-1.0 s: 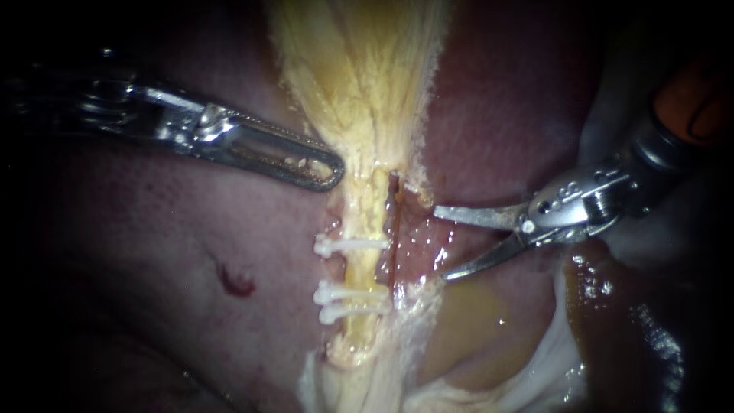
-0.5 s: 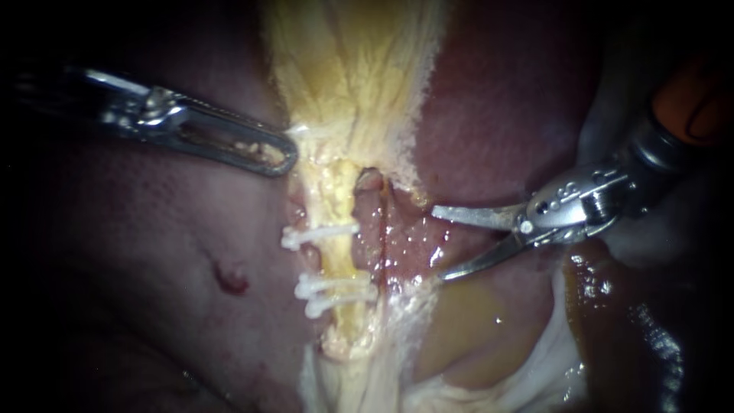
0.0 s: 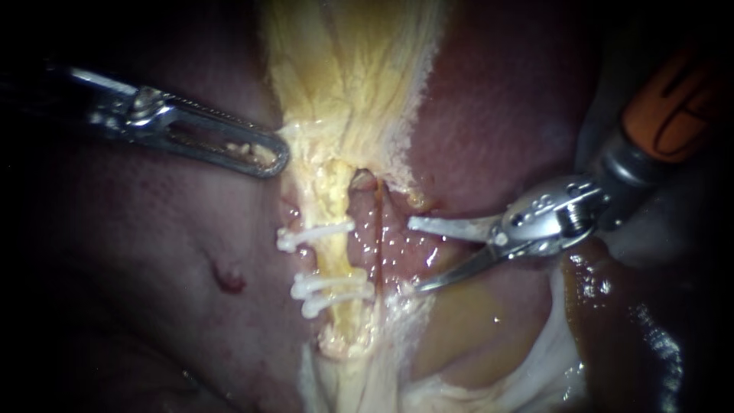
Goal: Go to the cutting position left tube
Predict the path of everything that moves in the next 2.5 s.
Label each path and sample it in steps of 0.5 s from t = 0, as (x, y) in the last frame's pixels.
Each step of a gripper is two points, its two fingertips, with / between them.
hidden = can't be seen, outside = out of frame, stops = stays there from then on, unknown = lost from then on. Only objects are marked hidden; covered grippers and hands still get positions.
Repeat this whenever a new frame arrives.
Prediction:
right gripper: (409, 221)/(415, 290) (356, 239)/(356, 302) (352, 222)/(348, 280) (335, 232)/(327, 288) (317, 239)/(297, 295) (302, 244)/(273, 301)

